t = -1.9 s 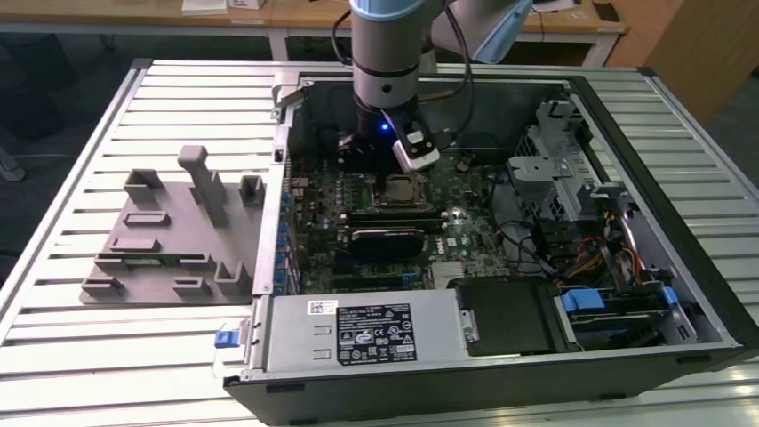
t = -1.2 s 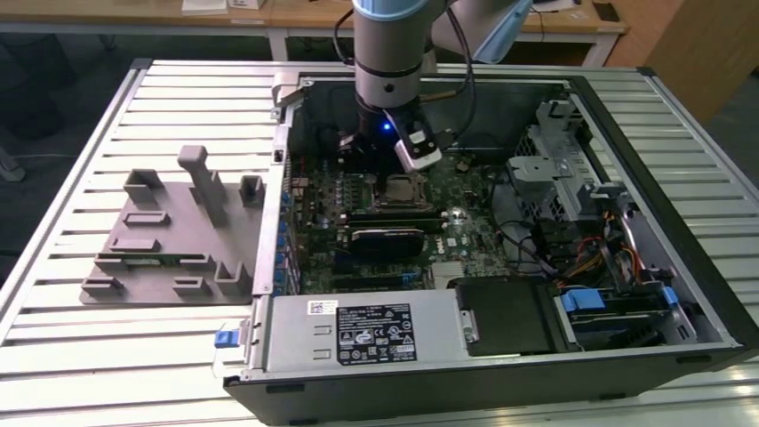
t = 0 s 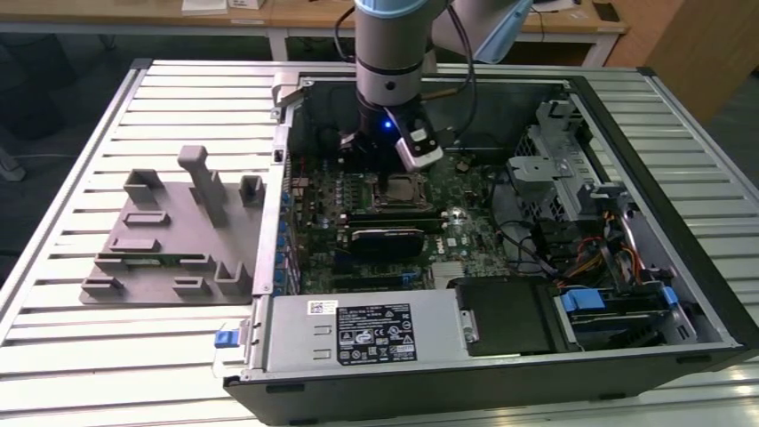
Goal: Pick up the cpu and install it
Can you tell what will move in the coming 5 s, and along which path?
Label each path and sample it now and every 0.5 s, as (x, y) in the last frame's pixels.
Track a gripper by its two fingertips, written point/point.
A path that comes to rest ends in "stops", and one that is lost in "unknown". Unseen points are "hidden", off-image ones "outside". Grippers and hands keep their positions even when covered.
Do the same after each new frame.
gripper: (382, 189)/(381, 189) (382, 185)/(382, 185) (383, 179)/(382, 179) (383, 178)/(382, 178) (386, 178)/(386, 178) (394, 179)/(394, 179) (399, 180)/(399, 179) stops

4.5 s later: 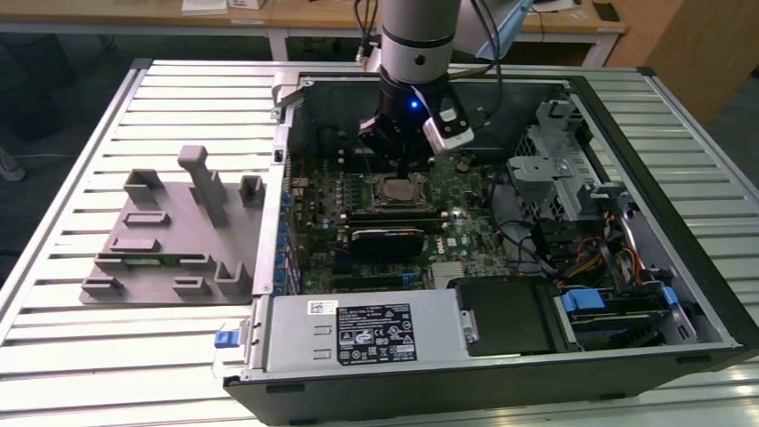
gripper: (400, 180)/(400, 180) (400, 180)/(400, 180) (400, 180)/(400, 180) (400, 180)/(400, 180) (397, 180)/(396, 180) (391, 180)/(391, 180) (386, 180)/(385, 180) (379, 180)/(378, 180) (372, 180)/(371, 180) (364, 180)/(364, 180) (358, 179)/(358, 179)

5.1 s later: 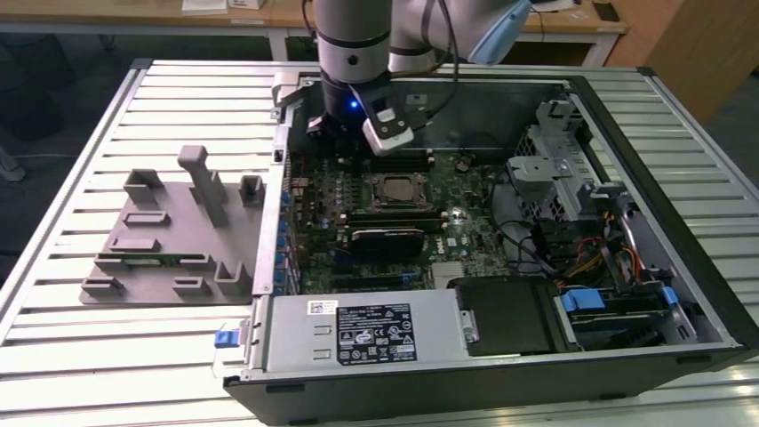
metal CPU socket lever: (366, 163) (366, 163) (366, 163) (366, 163) (366, 163) (367, 163) (371, 161) (376, 160) (380, 162) (384, 164) (388, 165)
gripper: (358, 178)/(357, 178) (355, 170)/(354, 170) (353, 163)/(353, 163) (353, 160)/(352, 160) (353, 160)/(352, 160) (356, 160)/(356, 160) (362, 160)/(361, 160) (368, 160)/(368, 159) (374, 159)/(374, 159) (380, 159)/(379, 159) (383, 159)/(382, 159)

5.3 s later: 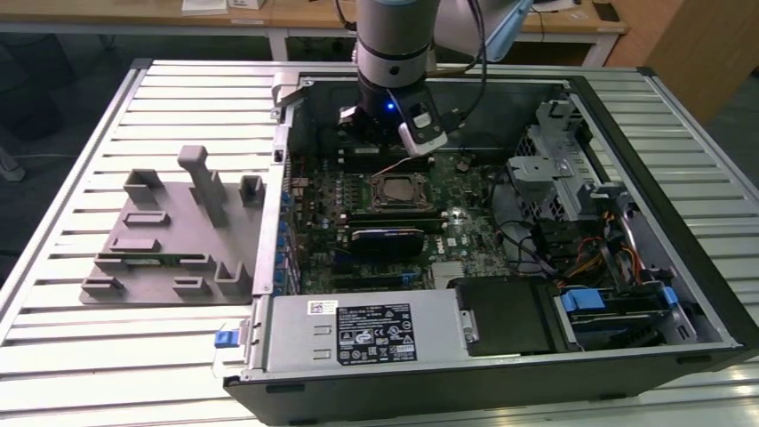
gripper: (383, 159)/(383, 159) (384, 160)/(384, 160) (386, 161)/(385, 161) (388, 163)/(388, 163) (391, 164)/(391, 164) (395, 165)/(395, 165) stops

